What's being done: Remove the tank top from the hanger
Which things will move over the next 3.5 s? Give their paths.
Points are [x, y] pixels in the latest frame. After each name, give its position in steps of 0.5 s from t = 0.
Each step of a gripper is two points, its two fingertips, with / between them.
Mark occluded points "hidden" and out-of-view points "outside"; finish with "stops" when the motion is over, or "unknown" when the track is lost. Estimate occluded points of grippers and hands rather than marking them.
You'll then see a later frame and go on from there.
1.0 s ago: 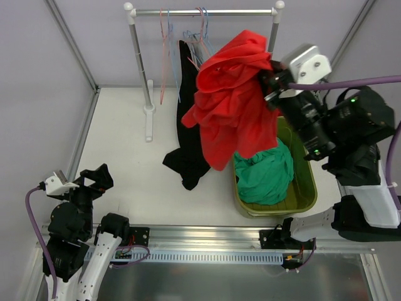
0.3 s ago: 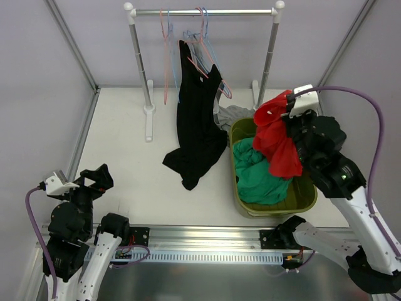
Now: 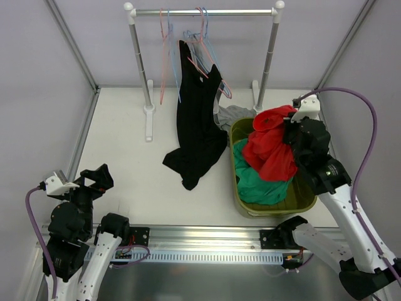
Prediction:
red tank top: [271, 144] [264, 164] stops
robot's left gripper: [82, 176]/[104, 164] [86, 173]/[108, 162] [98, 168]/[120, 157] [102, 161]/[126, 153] [104, 164]/[128, 158] stops
robot's right gripper: [288, 122]/[289, 122] [269, 160]/[273, 160] [269, 138]/[294, 141] [298, 153]/[328, 154] [306, 173]/[337, 174] [302, 174]/[332, 176] [302, 173]/[331, 175] unknown

